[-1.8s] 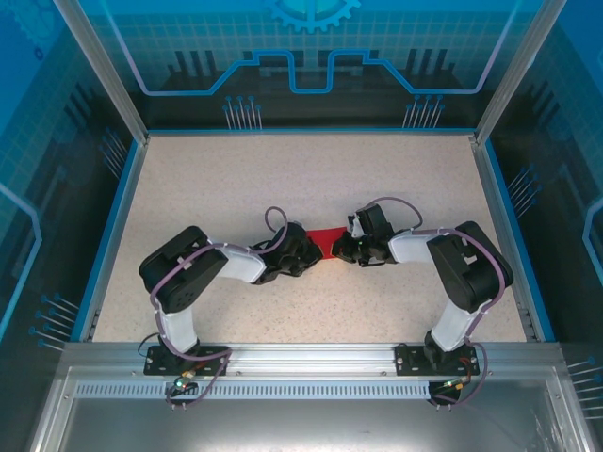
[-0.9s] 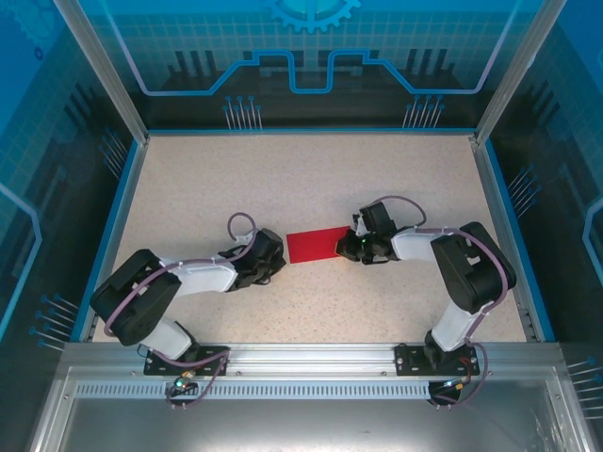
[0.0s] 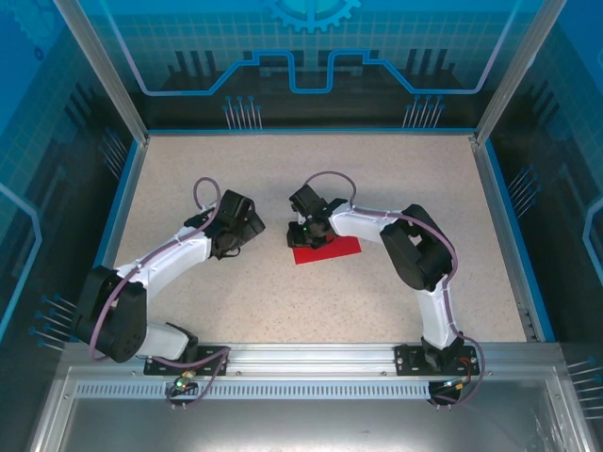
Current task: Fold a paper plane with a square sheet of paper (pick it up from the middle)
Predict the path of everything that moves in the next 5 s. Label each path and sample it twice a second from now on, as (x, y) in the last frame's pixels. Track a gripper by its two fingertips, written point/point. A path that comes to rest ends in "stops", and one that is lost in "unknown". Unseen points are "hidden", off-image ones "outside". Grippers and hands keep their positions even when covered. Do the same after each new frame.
red folded paper: (325, 244) (333, 254) (335, 257) (329, 254) stops
robot's left gripper: (226, 244)/(253, 226) (232, 246)/(260, 230) (260, 248)/(287, 233) (272, 252)/(298, 238) (296, 266)/(311, 258) (300, 278)/(311, 272) (302, 276)/(313, 270) (303, 275)/(314, 271) (303, 275)/(314, 271) (307, 275)/(318, 271) (315, 272)/(326, 268)
robot's right gripper: (292, 244)/(298, 244) (309, 275)/(317, 273) (344, 242)/(357, 245) (333, 237)/(344, 238) (325, 239)/(335, 239) (328, 242)/(337, 244) stops

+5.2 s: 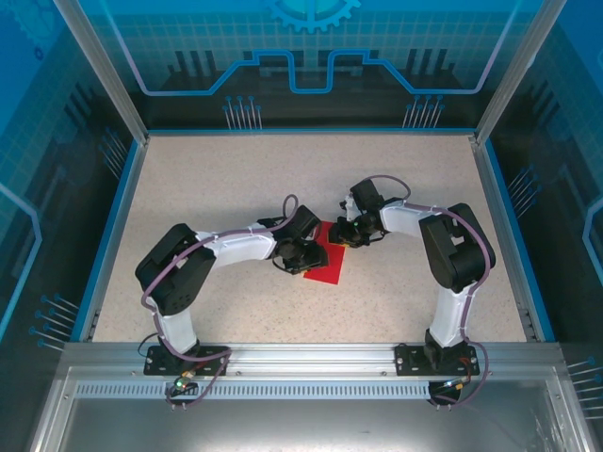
robot's left gripper: (309, 269)/(323, 266) (302, 276)/(319, 273) (304, 276)/(322, 272) (301, 276)/(319, 273) (304, 277)/(321, 273) (308, 274)/(323, 270) (312, 261)/(324, 255) (314, 270)/(325, 265) (325, 261)/(335, 257) stops
robot's right gripper: (331, 243)/(337, 244) (331, 242)/(338, 244) (331, 243)/(338, 245) (331, 242)/(338, 245) (331, 243)/(338, 245) (331, 243)/(338, 245) (331, 243)/(338, 245) (331, 243)/(338, 245) (331, 242)/(338, 244) (332, 242)/(341, 245) (341, 248)/(351, 251)

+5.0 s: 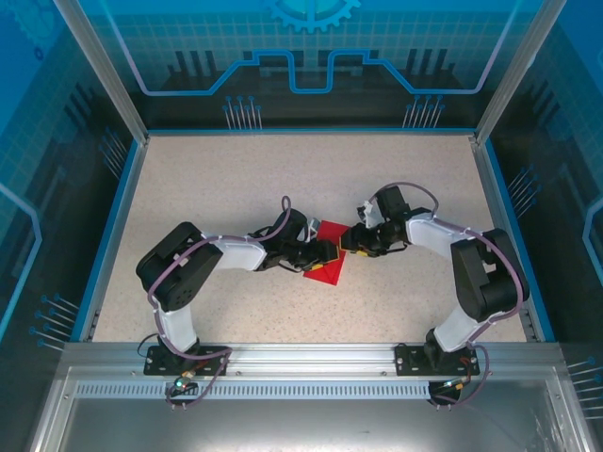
robot's right gripper: (341, 247)/(351, 251) (340, 259)/(348, 262) (340, 261)/(341, 261) (341, 257)/(342, 257) (342, 258)/(343, 259) (342, 258)/(343, 259) (341, 258)/(343, 259) (341, 258)/(343, 259) (345, 250)/(348, 251) (333, 256)/(335, 256) (336, 258)/(338, 258)

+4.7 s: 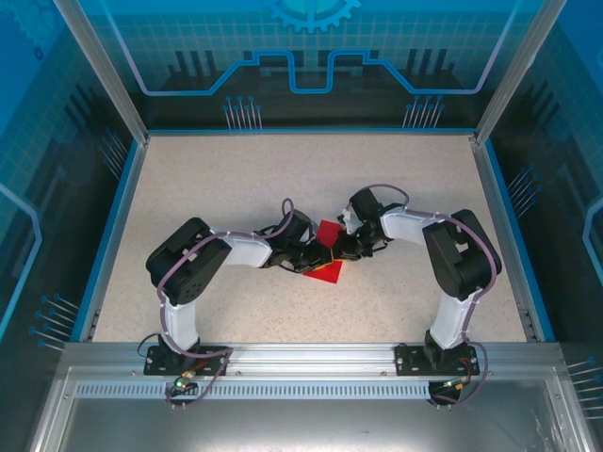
robot's left gripper: (327, 264)/(331, 262) (327, 264)/(330, 262) (327, 264)/(328, 263) (327, 264)/(328, 263) (325, 258)/(327, 257) (320, 255)/(322, 254) (305, 240)/(307, 239) (322, 245)/(324, 245) (320, 255)/(321, 255) stops
robot's right gripper: (334, 258)/(335, 259) (345, 252)/(346, 252) (339, 248)/(339, 248) (337, 261)/(337, 261) (337, 261)/(337, 261) (338, 261)/(338, 261) (338, 261)/(338, 261) (338, 261)/(338, 261) (337, 260)/(337, 260) (326, 265)/(326, 265) (328, 271)/(328, 271)

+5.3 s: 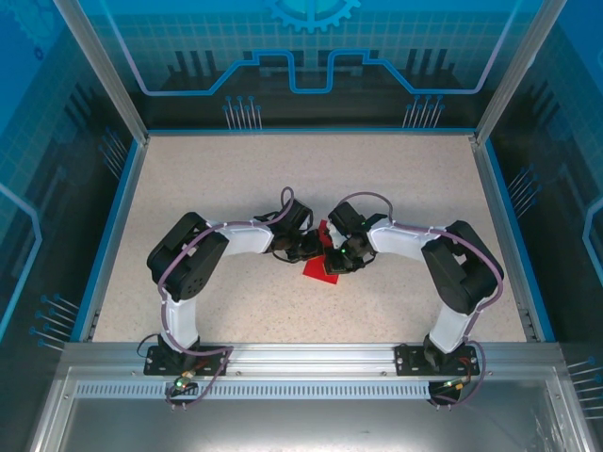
robot's left gripper: (320, 255)/(320, 255) (320, 255)/(320, 255) (320, 255)/(320, 255) (320, 255)/(320, 255) (320, 255)/(320, 255) (320, 255)/(320, 255) (321, 256)/(321, 256) (321, 256)/(321, 256) (324, 257)/(325, 257) (327, 261)/(328, 261) (328, 267)/(329, 267)
robot's right gripper: (329, 273)/(329, 273) (329, 273)/(329, 273) (331, 276)/(331, 276) (335, 281)/(335, 281) (334, 271)/(334, 271) (327, 270)/(327, 270) (345, 289)/(345, 289) (335, 277)/(335, 277) stops

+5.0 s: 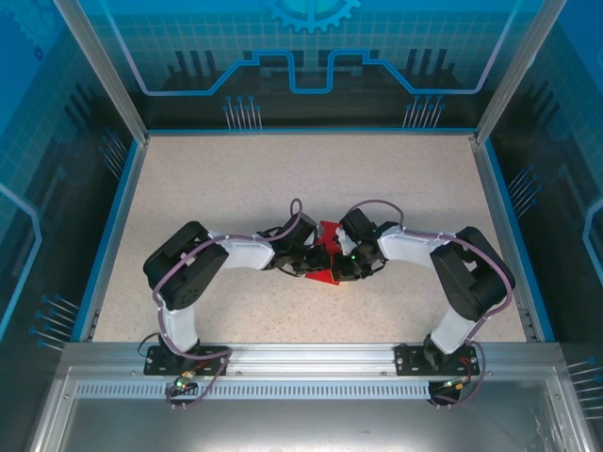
red folded paper: (329, 252) (328, 252) (328, 252) (328, 252) (328, 252) (328, 251) (329, 250) (326, 249) (305, 234) (284, 220) (271, 212)
robot's left gripper: (328, 267)/(329, 267) (319, 256)/(319, 256) (297, 240)/(304, 238) (298, 248)/(312, 241) (309, 255)/(322, 246) (313, 256)/(325, 248) (318, 259)/(326, 253) (326, 252)/(329, 250) (318, 240)/(318, 240) (276, 208)/(277, 208) (284, 228)/(285, 228)
robot's right gripper: (336, 279)/(336, 279) (337, 280)/(337, 280) (332, 272)/(334, 273) (338, 246)/(350, 247) (336, 253)/(344, 255) (339, 253)/(341, 253) (341, 253)/(343, 253) (340, 249)/(349, 251) (352, 221)/(378, 224) (365, 219)/(394, 223) (371, 221)/(401, 227)

